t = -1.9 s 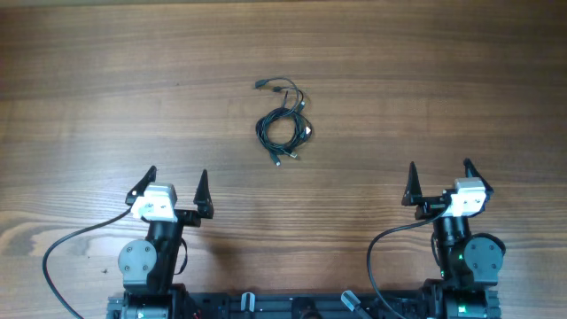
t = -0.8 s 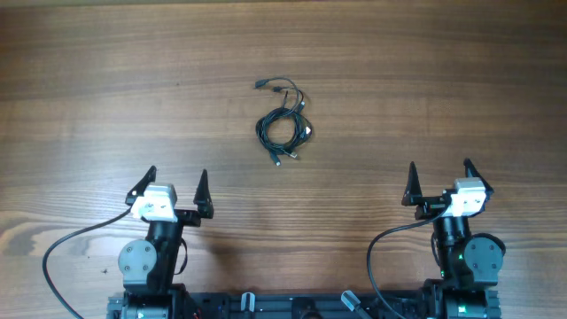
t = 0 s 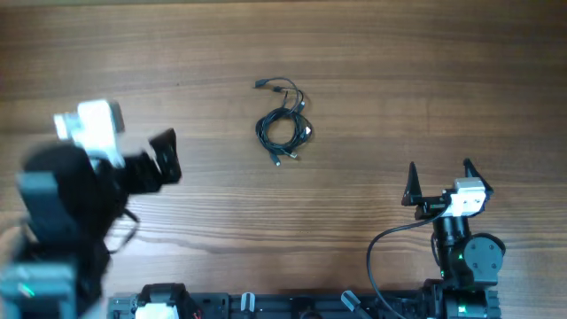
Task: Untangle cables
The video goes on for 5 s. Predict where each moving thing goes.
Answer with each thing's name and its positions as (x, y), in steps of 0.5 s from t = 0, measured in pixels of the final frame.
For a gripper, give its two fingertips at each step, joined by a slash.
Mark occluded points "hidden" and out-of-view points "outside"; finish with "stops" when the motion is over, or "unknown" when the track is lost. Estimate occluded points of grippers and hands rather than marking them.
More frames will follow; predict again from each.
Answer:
thin black cable: (285, 126) (285, 126) (285, 126) (285, 126) (285, 126) (294, 118) (307, 106) (310, 101) (306, 102) (303, 103) (312, 80)
thick black USB cable: (283, 125) (283, 125) (283, 125) (283, 125) (284, 125) (291, 115) (304, 99) (308, 94) (306, 95) (303, 96) (312, 73)
thin black cable: (284, 124) (284, 124) (284, 124) (285, 124) (285, 125) (292, 115) (305, 100) (309, 95) (307, 96) (304, 97) (313, 74)
robot's left gripper: (114, 137)/(171, 130) (187, 36)/(234, 23) (239, 97)/(277, 91) (261, 87)/(286, 68) (293, 99)/(320, 79) (298, 100)/(298, 100) (326, 63)/(326, 63) (320, 68)/(320, 68) (318, 70)/(318, 70) (319, 65)/(319, 65) (317, 37)/(317, 37)
robot's right gripper: (412, 163)/(463, 160) (412, 163)/(463, 160) (412, 163)/(463, 160) (412, 163)/(463, 160) (412, 163)/(463, 160) (412, 163)/(463, 160) (412, 163)/(463, 160) (405, 163)/(426, 161) (395, 143)/(423, 152) (313, 80)/(351, 73) (283, 89)/(314, 70)

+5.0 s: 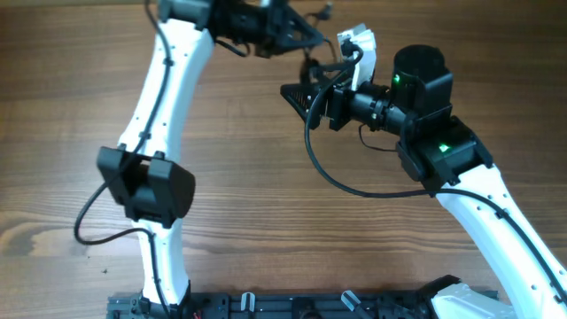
thin black cable: (312, 80) (277, 66) (269, 73) (299, 64) (321, 84) (362, 103) (348, 109) (346, 111) (349, 110) (360, 107) (368, 106)
thick black USB cable: (312, 73) (276, 60) (268, 67) (296, 61) (325, 66) (384, 72) (373, 84) (368, 91) (370, 91) (373, 92) (375, 95)
thin black cable: (313, 74) (278, 58) (271, 66) (291, 58) (317, 66) (377, 76) (365, 92) (362, 99) (364, 98) (368, 100) (370, 104)
robot's left gripper: (317, 37)/(317, 37) (281, 15)/(281, 15) (280, 20)/(280, 20) (205, 27)/(205, 27) (98, 50)/(98, 50) (130, 37)/(133, 36) (269, 58)/(283, 72) (350, 93)/(350, 119) (342, 103)/(343, 127) (362, 72)/(364, 98) (370, 75)/(371, 97)
robot's right gripper: (283, 89)/(314, 70) (282, 91)/(312, 73) (274, 85)/(274, 84) (319, 73)/(320, 73) (409, 64)/(410, 64) (391, 67)/(392, 67) (396, 70)/(397, 70) (382, 80)/(382, 80) (378, 76)/(378, 76) stops

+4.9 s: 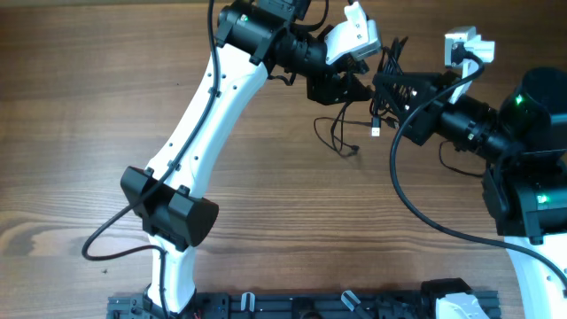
thin black cable: (368, 105) (369, 110) (366, 130) (366, 131) (367, 129) (367, 129) (369, 131) (375, 132) (391, 127) (403, 120) (416, 113)
thick black USB cable: (376, 93) (374, 103) (372, 138) (371, 146) (370, 145) (371, 146) (372, 149) (370, 152) (367, 151) (387, 145) (406, 140)
thin black cable: (370, 102) (370, 110) (373, 141) (373, 148) (373, 148) (374, 148) (372, 157) (369, 166) (372, 156) (391, 148) (409, 140)
robot's left gripper: (367, 72)/(370, 97) (375, 84)/(375, 84) (295, 37)/(295, 37) (248, 19)/(259, 22) (242, 35)/(253, 36) (240, 44)/(250, 45) (235, 40)/(235, 40) (301, 47)/(321, 81) (330, 71)/(345, 106) (375, 112)/(385, 140) (375, 92)/(393, 119)
robot's right gripper: (375, 77)/(376, 77) (365, 84)/(388, 71) (380, 82)/(417, 94) (379, 134)/(410, 166) (355, 161)/(367, 179) (367, 188)/(368, 193) (361, 46)/(361, 46) (406, 19)/(406, 19) outside outside outside

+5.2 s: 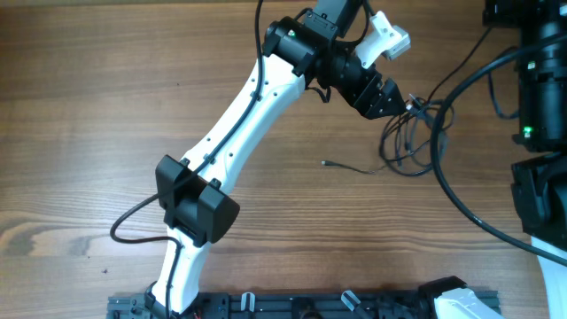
thin black cable: (421, 111) (425, 105) (430, 100) (423, 99) (426, 96) (433, 105) (430, 103) (437, 93) (441, 117) (461, 129) (495, 113)
thick black USB cable: (414, 138) (417, 130) (428, 120) (428, 108) (438, 104) (441, 119) (435, 114) (421, 113) (270, 72) (172, 42) (221, 47)
thin black cable: (416, 137) (419, 129) (429, 119) (429, 108) (438, 103) (443, 117) (437, 111) (425, 111) (281, 73) (188, 48) (234, 58)
robot's left gripper: (381, 87)/(403, 110) (368, 80)/(399, 92) (360, 98)/(395, 108) (361, 101)/(398, 104) (374, 109)/(415, 110) (377, 112)/(413, 108) (371, 118)/(412, 113) (391, 133)/(402, 133) (240, 79)/(240, 79) (136, 59)/(136, 59) (205, 52)/(206, 51)

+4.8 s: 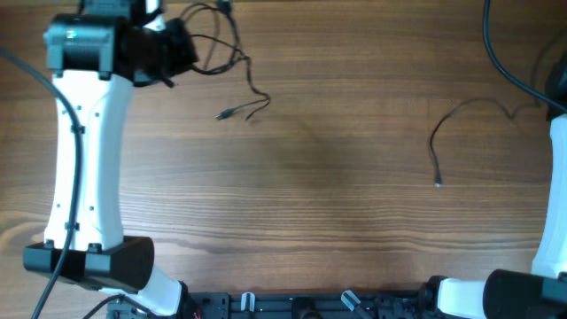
thin black cable: (493, 112) (499, 116) (502, 123) (503, 127) (504, 127) (505, 127) (505, 127) (537, 89) (546, 90) (547, 102) (546, 102)
thick black USB cable: (220, 51) (223, 41) (220, 46) (218, 55) (218, 67) (219, 79) (219, 85) (218, 85) (219, 80) (220, 74) (221, 74)
thin black cable: (232, 62) (237, 52) (235, 60) (234, 71) (233, 80) (232, 89) (232, 93) (231, 93) (232, 90) (233, 86) (235, 86)
robot's left gripper: (190, 58)/(190, 58) (199, 42)/(201, 42) (196, 56)/(196, 56) (196, 61)/(196, 61) (195, 72)/(195, 72) (193, 85)/(194, 85) (193, 90)/(193, 90) (193, 89)/(193, 89) (193, 86)/(194, 86) (197, 80)/(197, 80) (199, 79)/(199, 79)
robot's right gripper: outside outside outside outside (483, 72)/(490, 114) (470, 47)/(466, 86) (468, 78)/(479, 106) outside outside outside (554, 48)/outside

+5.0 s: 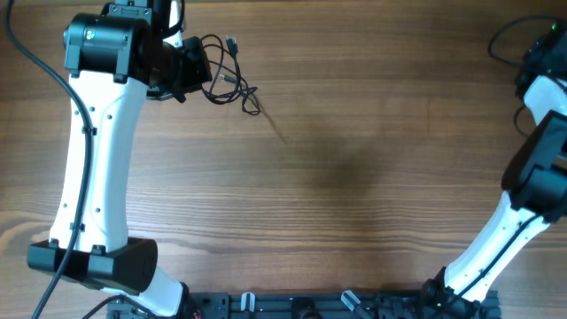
thin black cable: (546, 102) (546, 102) (546, 101) (549, 98) (543, 90) (535, 80) (530, 76) stops
thick black USB cable: (221, 74) (221, 75) (221, 80) (221, 82) (221, 82) (221, 82) (227, 64) (273, 57) (317, 91) (291, 91) (291, 91)
thin black cable: (235, 86) (234, 87) (234, 91) (234, 92) (234, 92) (234, 92) (240, 74) (282, 66) (324, 93) (299, 89) (299, 89)
robot's left gripper: (199, 79)/(199, 79) (199, 79)/(199, 79) (199, 83)/(199, 83) (198, 85)/(199, 85) (198, 85)/(199, 85) (198, 85)/(199, 85) (200, 67)/(201, 67) (265, 48)/(266, 48) (297, 65)/(304, 64) (183, 16)/outside (152, 56)/(205, 37)
robot's right gripper: (554, 48)/outside (472, 110)/(472, 110) (529, 144)/(529, 145) (563, 150)/(563, 150) (565, 132)/(565, 132) (539, 75)/(539, 75) (493, 57)/(493, 57) (374, 6)/(374, 6) (366, 9)/(370, 9) (291, 34)/(322, 31) (281, 78)/(283, 104)

